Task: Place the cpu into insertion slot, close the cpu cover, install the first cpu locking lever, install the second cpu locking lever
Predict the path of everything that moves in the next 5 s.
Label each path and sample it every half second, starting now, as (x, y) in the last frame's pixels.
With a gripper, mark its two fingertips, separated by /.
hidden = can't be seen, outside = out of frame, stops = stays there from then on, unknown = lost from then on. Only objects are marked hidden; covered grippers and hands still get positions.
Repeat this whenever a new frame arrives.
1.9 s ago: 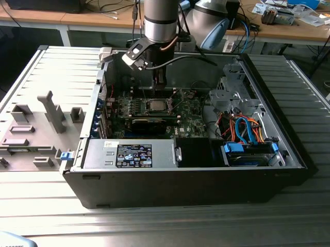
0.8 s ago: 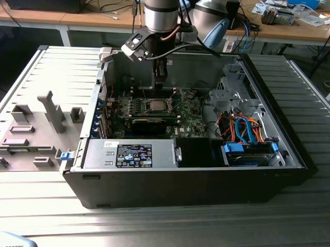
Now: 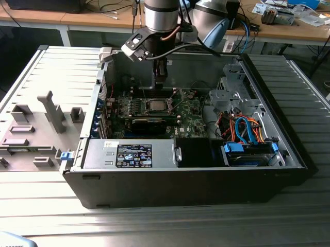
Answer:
gripper: (158, 89)/(158, 89) (159, 89)/(159, 89) (160, 90)/(160, 89) (161, 90)/(161, 89) (164, 90)/(164, 89) (167, 90)/(167, 90) (180, 90)/(180, 90) (182, 90)/(182, 90) (183, 90)/(183, 90) (185, 90)/(185, 90) (187, 90)/(187, 90)

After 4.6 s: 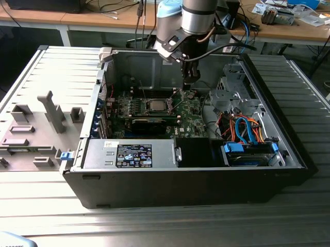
gripper: (186, 90)/(186, 90) (188, 90)/(188, 90) (190, 91)/(190, 91) (192, 91)/(192, 91) (193, 92)/(193, 92) (194, 94)/(194, 93) (193, 95)/(193, 95) (192, 96)/(192, 96) (190, 96)/(190, 96) (188, 96)/(188, 96) (187, 96)/(187, 96)

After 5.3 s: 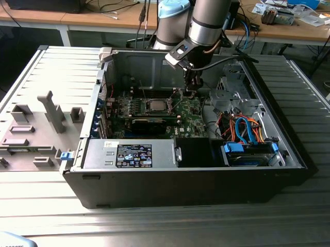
gripper: (186, 96)/(186, 96) (184, 96)/(184, 96) (183, 96)/(183, 96) (182, 96)/(182, 96) (180, 96)/(180, 96) (178, 96)/(178, 95) (176, 96)/(176, 95) (175, 96)/(175, 95) (174, 96)/(174, 95) stops

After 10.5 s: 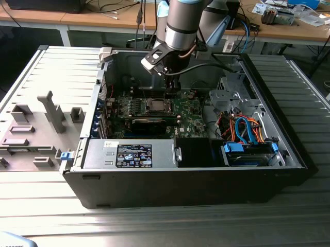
gripper: (167, 99)/(167, 99) (167, 99)/(167, 99) (167, 100)/(167, 100) (167, 100)/(167, 100) (167, 101)/(167, 101) (166, 102)/(166, 102) (165, 102)/(164, 102) (163, 102)/(163, 102) stops

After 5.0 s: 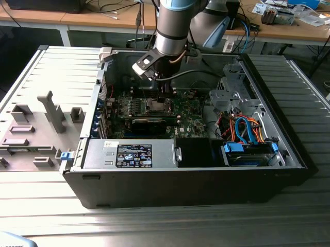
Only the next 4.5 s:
metal CPU cover frame: (162, 99) (162, 99) (162, 100) (161, 100) (160, 101) (160, 102) (159, 103) stops
gripper: (160, 102)/(160, 102) (159, 102)/(159, 102) (159, 103)/(159, 102) (158, 103)/(158, 103) (157, 103)/(157, 103) (155, 104)/(155, 103) (153, 104)/(153, 104) stops

